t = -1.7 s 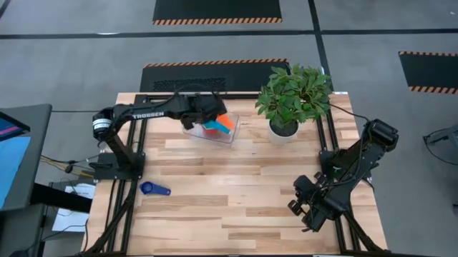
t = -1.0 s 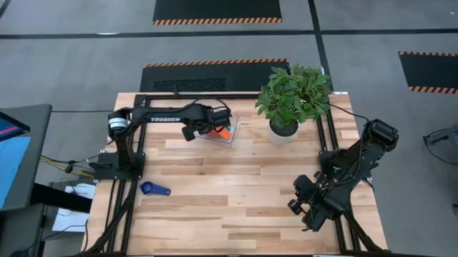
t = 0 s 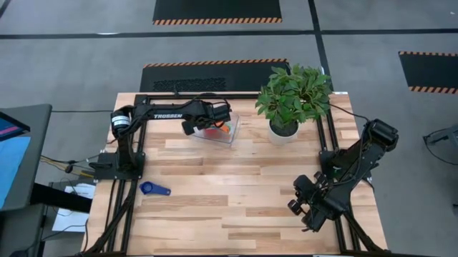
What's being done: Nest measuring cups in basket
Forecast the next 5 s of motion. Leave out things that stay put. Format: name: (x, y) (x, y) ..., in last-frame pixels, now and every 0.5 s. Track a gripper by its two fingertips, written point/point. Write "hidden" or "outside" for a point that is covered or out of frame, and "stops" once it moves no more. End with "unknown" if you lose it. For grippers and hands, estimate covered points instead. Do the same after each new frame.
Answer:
dark blue measuring cup: (154, 188) (154, 188) hidden hidden (154, 188) (154, 188) hidden hidden hidden (201, 181) (215, 186)
robot's left gripper: (205, 122)/(207, 121) (211, 124)/(215, 124) (199, 163)/(201, 167) (165, 182)/(168, 185) (146, 191)/(146, 191) (150, 187)/(150, 187) (158, 186)/(158, 186) (154, 186)/(154, 186) (179, 181)/(179, 181) (180, 179)/(180, 179) (184, 172)/(184, 172)
robot's right gripper: (295, 188)/(297, 186) (295, 189)/(296, 187) (295, 190)/(297, 188) (284, 195)/(286, 193) (271, 195)/(273, 193) (270, 195)/(271, 194) (273, 200)/(275, 199) stops

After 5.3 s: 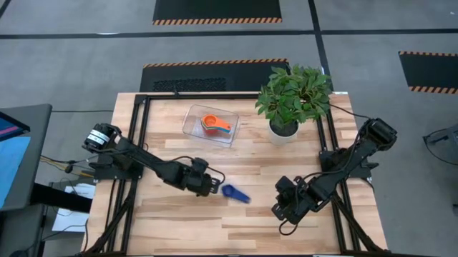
dark blue measuring cup: (235, 193) (249, 198) (249, 198) (249, 198) (249, 198) (249, 198) (249, 190) (250, 182) (246, 176) (242, 171) (238, 165)
robot's left gripper: (212, 178)/(212, 178) (195, 184)/(195, 184) (174, 190)/(174, 190) (169, 188)/(169, 188) (169, 188)/(169, 188) (169, 188)/(169, 188) (169, 188)/(169, 188) (169, 187)/(169, 187) (171, 187)/(171, 187) (199, 175)/(199, 175) (237, 154)/(237, 156)
robot's right gripper: (276, 200)/(277, 198) (273, 201)/(274, 199) (240, 203)/(240, 200) (255, 213)/(255, 212) (270, 211)/(270, 211) (255, 204)/(255, 204) (250, 205)/(250, 205) (248, 201)/(248, 201) (240, 193)/(240, 193) (277, 202)/(277, 201) (308, 202)/(308, 201)

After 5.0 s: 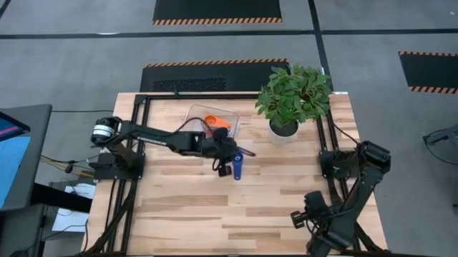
dark blue measuring cup: (238, 165) (238, 165) (238, 165) (238, 165) (241, 167) (241, 168) hidden (229, 115) (222, 121) (220, 122) (218, 122)
robot's left gripper: (237, 154)/(237, 156) (240, 152)/(239, 159) (233, 153)/(229, 159) (233, 157)/(229, 163) (239, 161)/(235, 166) (235, 165)/(235, 166) (230, 162)/(230, 162) (218, 116)/(218, 116) (208, 123)/(208, 123) stops
robot's right gripper: (308, 202)/(308, 201) (316, 195)/(317, 195) (318, 188)/(319, 188) (319, 189)/(320, 189) (319, 191)/(320, 190) (319, 191)/(319, 191) (318, 191)/(319, 191) (317, 193)/(318, 193) (316, 195)/(317, 195) (314, 199)/(315, 198) (314, 199)/(315, 198)

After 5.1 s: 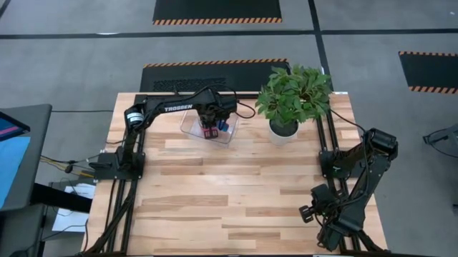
robot's left gripper: (208, 121)/(208, 124) (202, 124)/(203, 127) (197, 124)/(198, 127) (189, 130)/(189, 132) (189, 136)/(190, 138) (192, 131)/(193, 134) (160, 146)/(160, 150) (167, 162)/(166, 165) (177, 168)/(176, 170) (180, 156)/(180, 159) (183, 154)/(182, 157)
robot's right gripper: (314, 199)/(315, 198) (314, 199)/(315, 198) (314, 200)/(315, 199) (313, 201)/(314, 201) (313, 201)/(314, 201) (311, 209)/(313, 208) (297, 188)/(298, 186) (303, 170)/(303, 168) (306, 161)/(306, 160) (306, 157)/(306, 156) (305, 156)/(305, 155)

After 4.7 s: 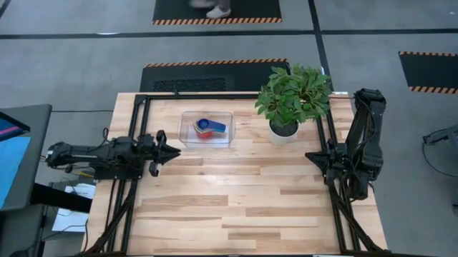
robot's right gripper: (305, 156)/(305, 155) (305, 155)/(305, 154) (300, 155)/(300, 154) (285, 167)/(284, 166) (288, 152)/(287, 151) (287, 159)/(287, 157) (288, 163)/(288, 161) stops

